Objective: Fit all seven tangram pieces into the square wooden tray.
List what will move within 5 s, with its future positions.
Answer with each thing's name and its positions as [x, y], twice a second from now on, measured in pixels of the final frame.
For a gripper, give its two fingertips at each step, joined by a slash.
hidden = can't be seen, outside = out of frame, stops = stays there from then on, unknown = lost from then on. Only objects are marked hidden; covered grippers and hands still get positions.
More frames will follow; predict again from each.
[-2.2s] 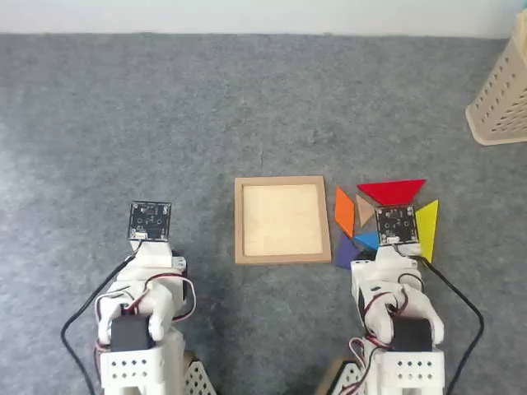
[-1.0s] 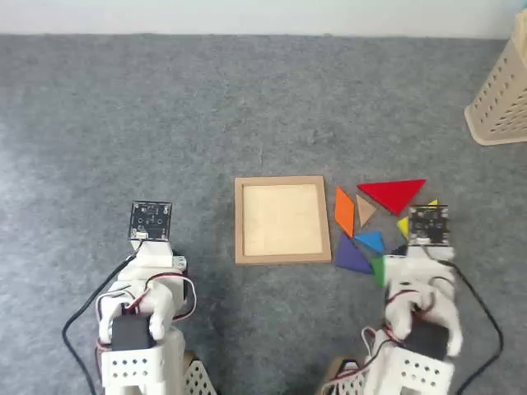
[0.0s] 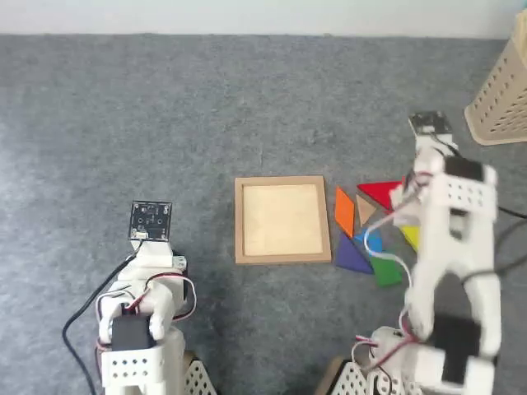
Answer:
large yellow triangle: [422, 228] [422, 228] [422, 228] [421, 228] [419, 230] [417, 232] [416, 234] [415, 237] [416, 240] [415, 244] [412, 249]
right gripper: [409, 194]/[422, 193] [406, 210]/[434, 214] [404, 218]/[435, 224] [402, 221]/[433, 227] [399, 224]/[431, 230] [393, 229]/[426, 229] [387, 235]/[420, 229] [387, 237]/[420, 229] [392, 238]/[422, 229] [396, 237]/[423, 228] [396, 234]/[423, 226]

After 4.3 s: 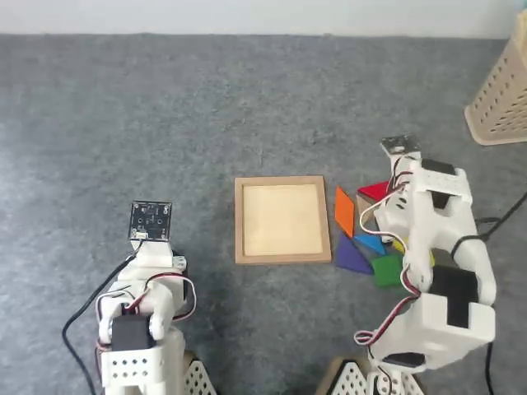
large yellow triangle: [416, 242] [413, 247] [410, 252] [409, 257] [411, 260] [416, 261] [427, 266] [432, 273] hidden [459, 260] [463, 257]
green square: [388, 270] [386, 276] [385, 282] [385, 285] [385, 286] [386, 290] stops
right gripper: [395, 239]/[423, 229] [396, 235]/[423, 227] [397, 232]/[423, 225] [396, 235]/[422, 228] [394, 256]/[419, 243] [401, 262]/[428, 249] [420, 254]/[445, 249] [422, 268]/[447, 259] [421, 283]/[446, 271] [432, 274]/[458, 265] [446, 267]/[472, 253]

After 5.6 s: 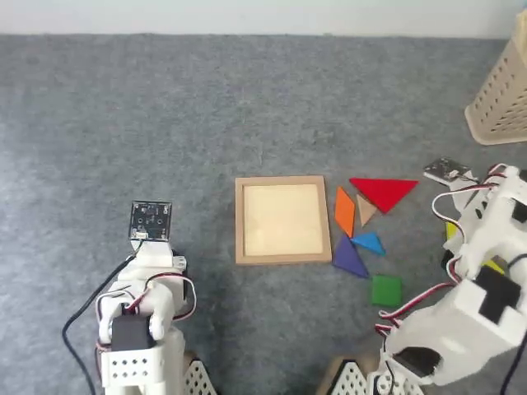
large yellow triangle: [466, 253] [466, 253] [466, 253] [466, 253] [466, 253] [467, 253] [471, 256] [472, 260] stops
right gripper: [453, 264]/[477, 245] [455, 267]/[477, 249] [456, 267]/[476, 250] [456, 267]/[475, 250] [455, 266]/[474, 249] [456, 263]/[475, 248] [457, 259]/[476, 246] [458, 265]/[476, 250] [459, 274]/[477, 257] stops

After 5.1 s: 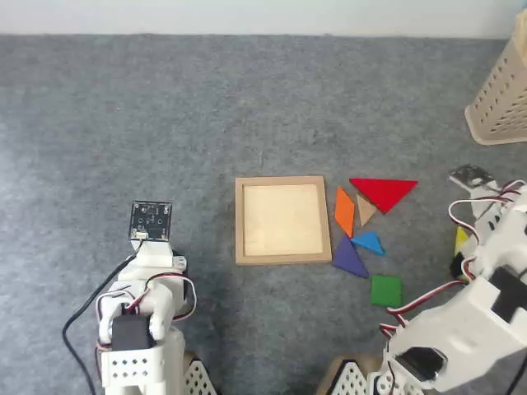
large yellow triangle: [472, 263] [456, 252] [440, 242] [429, 245] [407, 218] [357, 196] [317, 204] [285, 211] [287, 211] [289, 211] [284, 205]
right gripper: [459, 272]/[478, 256] [448, 252]/[464, 240] [437, 233]/[450, 224] [427, 232]/[440, 224] [405, 204]/[418, 198] [354, 181]/[367, 176] [312, 195]/[323, 187] [280, 207]/[291, 197] [295, 214]/[305, 205] [309, 221]/[319, 213] [301, 214]/[311, 207]

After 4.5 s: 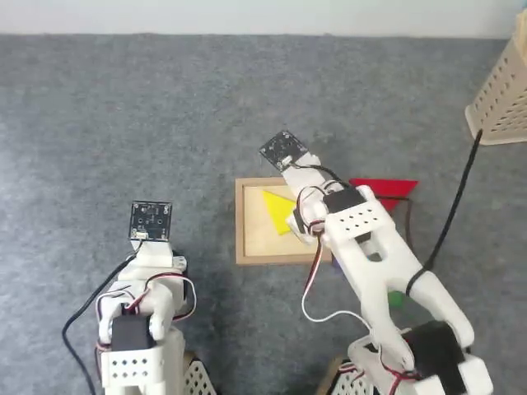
large yellow triangle: [289, 211] [284, 205] [280, 200] stops
large red triangle: [384, 191] [384, 191] [384, 191] [384, 191] [384, 191] [384, 190] [383, 186] [381, 181] [360, 183] [315, 193] [282, 207]
small tan triangle: hidden hidden hidden hidden [365, 210] [365, 210] [365, 210] [365, 210] [372, 221] stops
right gripper: [309, 221]/[319, 213] [301, 214]/[311, 207] [299, 207]/[309, 201] [317, 197]/[328, 192] [370, 181]/[388, 187] [377, 175]/[398, 196] [377, 174]/[394, 196] [379, 174]/[390, 188] [357, 176]/[365, 182] [310, 183]/[319, 184] [277, 199]/[287, 199]

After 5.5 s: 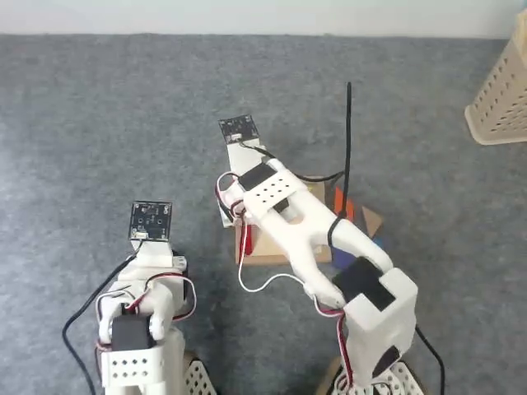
large red triangle: [249, 221] [258, 218] [260, 217] [253, 219] [249, 219] [248, 219] [248, 219] [251, 220] stops
right gripper: [244, 216]/[254, 215] [251, 209]/[262, 208] [256, 207]/[268, 205] [258, 210]/[270, 208] [257, 207]/[269, 205] [260, 198]/[271, 197] [264, 201]/[274, 200] [275, 207]/[285, 205] [284, 211]/[293, 209] [300, 208]/[309, 206] [338, 201]/[347, 200]

